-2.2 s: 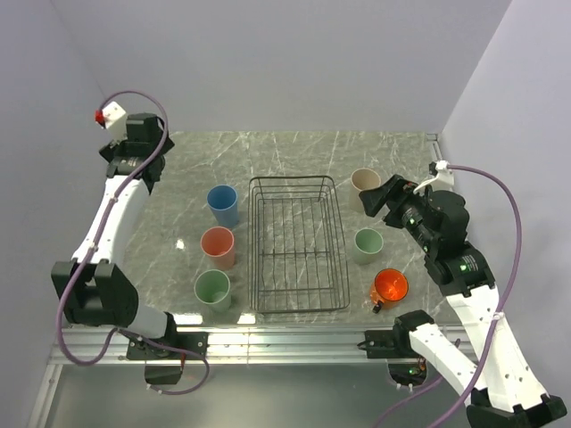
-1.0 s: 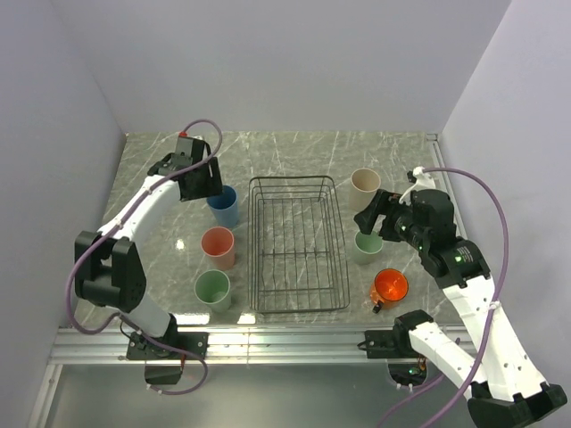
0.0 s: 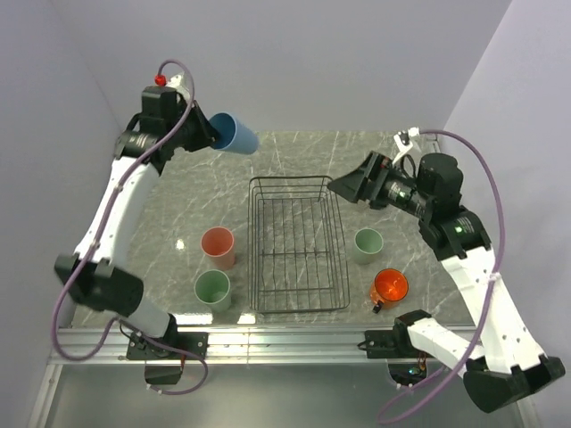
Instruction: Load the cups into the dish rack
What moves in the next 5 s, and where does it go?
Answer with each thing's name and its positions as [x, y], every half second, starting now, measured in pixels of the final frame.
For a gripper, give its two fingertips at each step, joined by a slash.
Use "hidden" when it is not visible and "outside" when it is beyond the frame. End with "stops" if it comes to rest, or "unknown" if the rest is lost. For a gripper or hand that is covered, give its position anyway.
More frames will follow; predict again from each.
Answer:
blue cup: [234, 135] [267, 146] [275, 145] [283, 145] [296, 148] [303, 166] [315, 196] [314, 195] [312, 194] [314, 198] [315, 198]
robot's left gripper: [220, 137]/[221, 136] [257, 148]/[257, 147] [269, 146]/[269, 145] [278, 147]/[278, 146] [259, 165]/[272, 154] [189, 197]/[217, 183] [174, 204]/[204, 192] [179, 208]/[208, 196] [181, 211]/[210, 199] stops
robot's right gripper: [329, 183]/[348, 189] [311, 157]/[311, 167] [303, 151]/[304, 161] [300, 150]/[301, 157] [307, 146]/[313, 154] [304, 163]/[324, 168] [310, 188]/[332, 188] [309, 187]/[330, 185] [306, 195]/[327, 193] [307, 199]/[328, 198] [308, 198]/[329, 197]

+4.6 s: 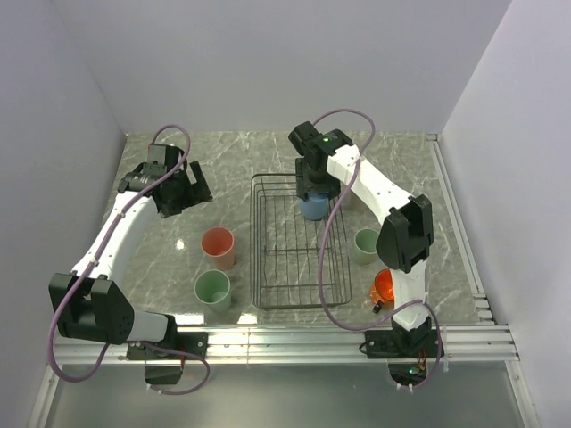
pink cup: [219, 248] [219, 248] [219, 248] [219, 248] [219, 248] [222, 229] [221, 169] [238, 152] [246, 141] [245, 142] [267, 130]
robot's left gripper: [181, 211]/[210, 199] [183, 211]/[212, 199] [183, 218]/[212, 206] [181, 228]/[209, 216] [192, 252]/[216, 241] [205, 235]/[206, 235] [206, 168]/[207, 168] [225, 150]/[225, 150] [231, 146]/[231, 146] [231, 147]/[231, 145] [197, 186]/[218, 168]
robot's right gripper: [307, 200]/[329, 198] [308, 197]/[329, 196] [308, 192]/[329, 190] [307, 183]/[336, 182] [323, 186]/[355, 187] [328, 193]/[360, 194] [262, 155]/[280, 162] [254, 122]/[257, 137] [260, 118]/[256, 137] [258, 121]/[257, 136] [278, 115]/[288, 128]

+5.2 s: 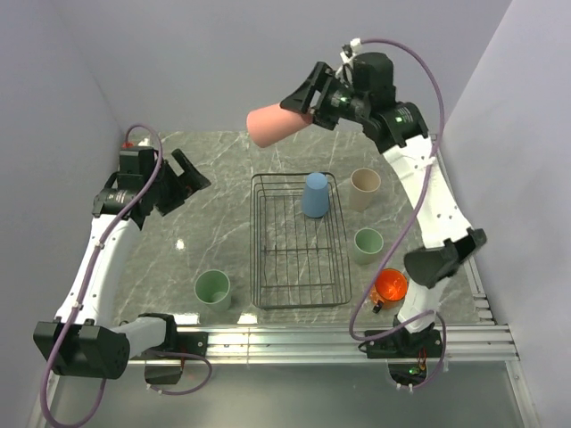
pink cup: [278, 123] [277, 192] [276, 197] stops
tall green cup: [213, 290] [213, 290] [213, 290] [213, 290] [213, 290] [213, 290] [213, 290] [213, 290] [215, 283] [223, 247] [236, 177]
robot's left gripper: [184, 200]/[208, 182] [177, 210]/[205, 194] [179, 214]/[207, 199] [181, 222]/[209, 207] [180, 226]/[208, 211] [179, 226]/[207, 211] [193, 254]/[211, 245] [193, 276]/[209, 268] [196, 290]/[207, 284] [193, 235]/[193, 235] [216, 177]/[216, 177]
robot's right gripper: [281, 106]/[298, 116] [270, 181]/[293, 181] [267, 186]/[288, 184] [264, 185]/[286, 184] [263, 186]/[284, 185] [262, 181]/[290, 180] [278, 156]/[311, 157] [305, 190]/[337, 191] [306, 188]/[337, 190] [305, 166]/[337, 169] [268, 161]/[283, 172]

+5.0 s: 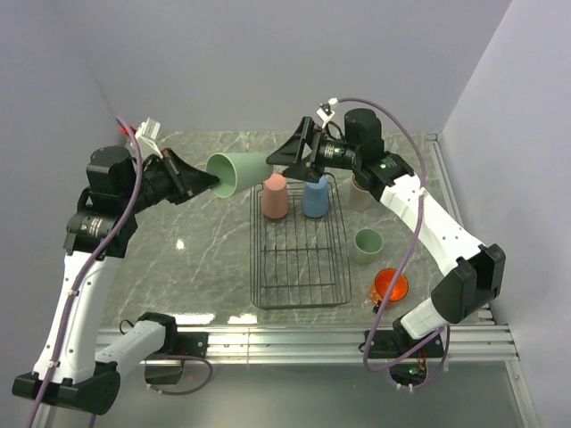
tall green cup: [237, 173] [249, 153] [246, 148] [259, 149] [272, 165] [280, 205] [279, 216] [275, 228] stops
robot's left gripper: [218, 178]/[218, 178] [228, 162]/[228, 161] [226, 159]/[226, 159] [222, 173]/[229, 164] [179, 224]/[206, 206] [174, 235]/[201, 218] [169, 242]/[197, 226] [168, 246]/[196, 229] [168, 246]/[196, 229] [168, 243]/[196, 226] [170, 239]/[197, 222]
robot's right gripper: [267, 160]/[281, 173] [265, 139]/[265, 156] [265, 132]/[260, 148] [261, 134]/[262, 147] [279, 163]/[300, 166] [272, 197]/[295, 193] [267, 208]/[289, 203] [264, 218]/[286, 214] [260, 222]/[286, 217] [269, 205]/[300, 200] [369, 153]/[398, 166]

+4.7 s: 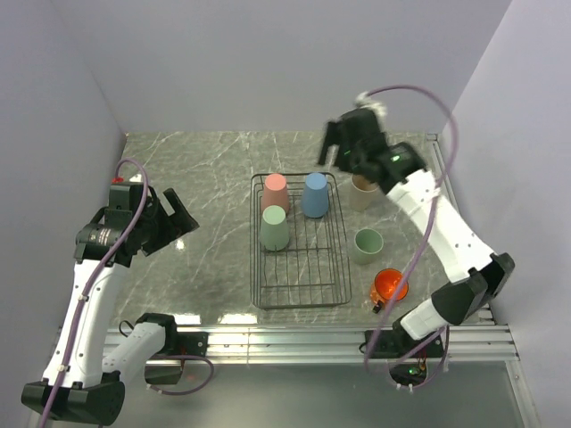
beige cup: [363, 189] [363, 189] [363, 189] [365, 190] [356, 119] [336, 111] [314, 123] [308, 128] [316, 151] [326, 191] [316, 212]
robot's left gripper: [168, 241]/[197, 224] [172, 242]/[199, 225] [173, 240]/[200, 223] [167, 219]/[196, 201] [211, 143]/[233, 130] [258, 113]/[250, 100] [278, 127]/[270, 116] [287, 131]/[284, 124] [283, 122]/[294, 116] [310, 189]/[330, 191] [300, 195]/[321, 200]
robot's right gripper: [322, 158]/[354, 164] [375, 159]/[402, 172] [370, 188]/[387, 196] [378, 195]/[378, 195] [376, 120]/[376, 120] [339, 126]/[339, 126] [322, 129]/[322, 130] [311, 137]/[311, 137] [351, 147]/[367, 166] [381, 189]/[402, 208] [382, 196]/[404, 214]

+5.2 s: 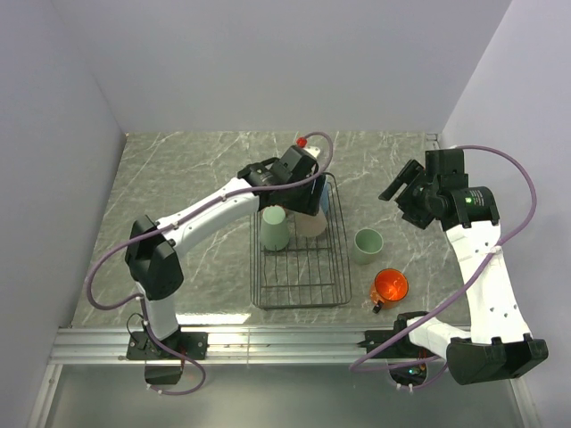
beige cup: [310, 218] [315, 227] stops
small green cup: [367, 246] [367, 246] [367, 246] [367, 246] [367, 246] [367, 246] [370, 219] [375, 172] [311, 153] [301, 146] [297, 151]
robot's left gripper: [296, 204]/[317, 210] [304, 214]/[324, 222] [310, 217]/[329, 227] [314, 213]/[342, 227] [295, 177]/[326, 184] [273, 189]/[304, 192] [265, 186]/[296, 188] [255, 166]/[283, 163] [273, 160]/[278, 144] [275, 155]/[275, 138] [279, 153]/[280, 140]
robot's right gripper: [382, 197]/[403, 215] [383, 199]/[404, 217] [384, 200]/[405, 218] [380, 211]/[400, 228] [362, 221]/[379, 235] [350, 229]/[366, 240] [358, 238]/[358, 238] [369, 164]/[369, 164] [320, 144]/[320, 144] [313, 143]/[313, 143] [310, 146]/[310, 146]

